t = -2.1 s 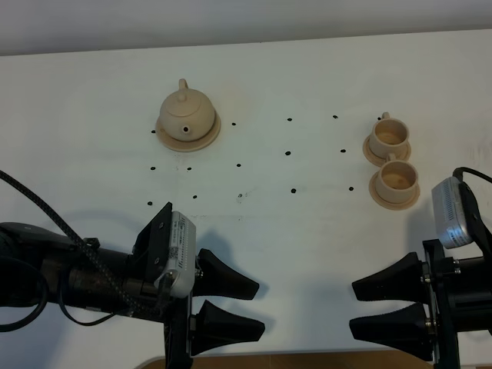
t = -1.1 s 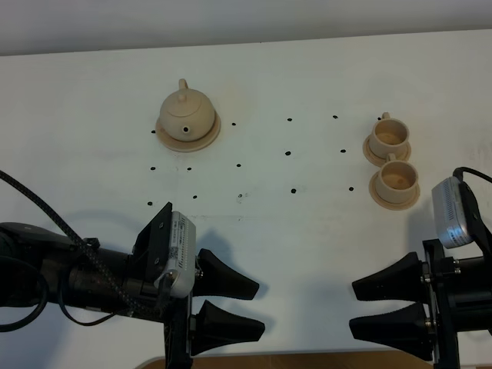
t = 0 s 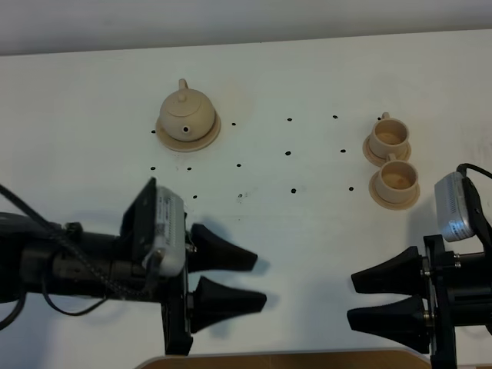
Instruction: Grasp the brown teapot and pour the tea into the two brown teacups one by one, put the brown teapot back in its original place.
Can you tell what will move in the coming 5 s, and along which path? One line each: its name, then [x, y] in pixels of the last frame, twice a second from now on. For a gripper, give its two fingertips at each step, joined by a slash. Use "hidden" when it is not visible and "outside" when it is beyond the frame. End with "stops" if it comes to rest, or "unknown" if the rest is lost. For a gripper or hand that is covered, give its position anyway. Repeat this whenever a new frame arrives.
left gripper: [256, 261]/[265, 300] [228, 212]/[248, 244] [195, 167]/[220, 187] [174, 135]/[197, 150] [171, 115]/[190, 129] [175, 107]/[197, 119] [173, 93]/[198, 100] [171, 77]/[197, 80] [173, 68]/[201, 71] [175, 60]/[206, 64] [175, 53]/[208, 57]
right gripper: [352, 281]/[347, 317] [354, 241]/[345, 271] [385, 200]/[373, 217] [424, 199]/[415, 211] outside outside outside outside outside outside outside

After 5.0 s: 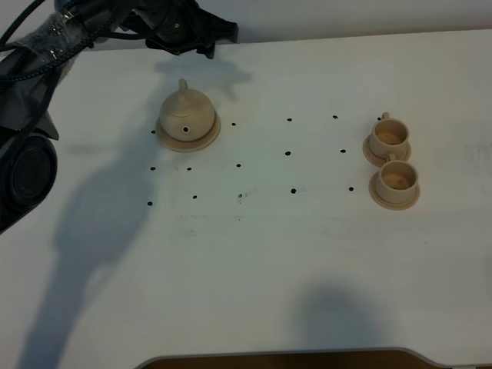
left gripper: [177, 53]/[210, 57] [166, 65]/[199, 68] [162, 81]/[194, 83] [150, 86]/[182, 87] [136, 90]/[168, 90] [124, 105]/[157, 103] [117, 104]/[151, 106] [113, 89]/[147, 97] [133, 83]/[162, 94] [125, 112]/[144, 127] [118, 114]/[127, 132]

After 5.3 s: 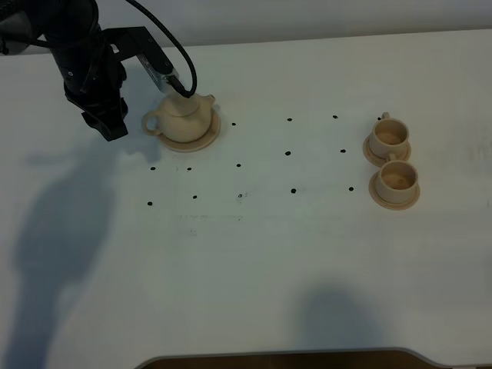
left gripper: [114, 115]/[117, 135] [130, 120]/[137, 138] [142, 121]/[154, 139] [143, 113]/[156, 132] [142, 113]/[151, 130] [143, 115]/[150, 132] [145, 113]/[152, 129] [148, 115]/[154, 129] [151, 120]/[155, 130] stops

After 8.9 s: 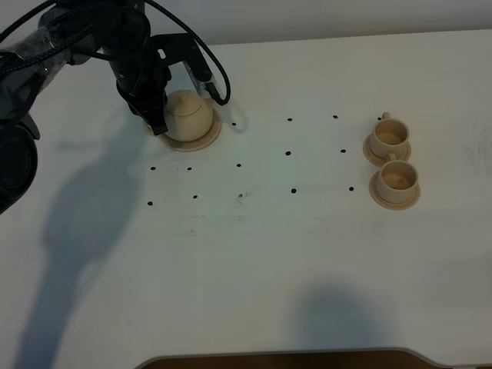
brown teapot: [185, 115] [187, 111] [189, 106] [191, 101] [238, 108] [287, 115] [319, 125] [339, 135] [344, 140] [344, 146] [348, 152]
left gripper: [151, 121]/[152, 126] [152, 117]/[154, 122] [154, 112]/[156, 117] [156, 108]/[158, 112] [203, 113]/[204, 118] [252, 118]/[253, 123] [284, 128]/[285, 133] [304, 136]/[306, 140] [311, 138]/[312, 143] [313, 140]/[315, 145] [321, 143]/[322, 148]

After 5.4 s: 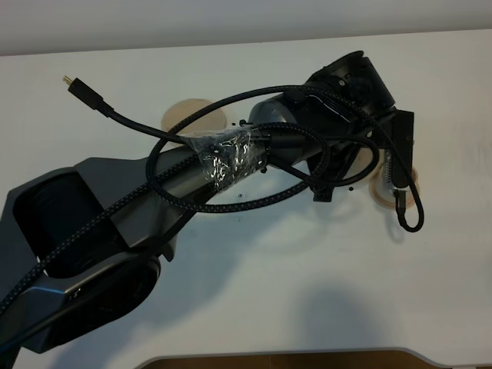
left gripper: [327, 143]/[329, 148] [334, 141]/[335, 146] [338, 138]/[338, 143] [343, 144]/[343, 148] [347, 142]/[346, 146] [350, 141]/[348, 145] [351, 139]/[349, 143] [353, 138]/[351, 142] [354, 137]/[351, 141] [355, 135]/[352, 139] [356, 133]/[353, 137]

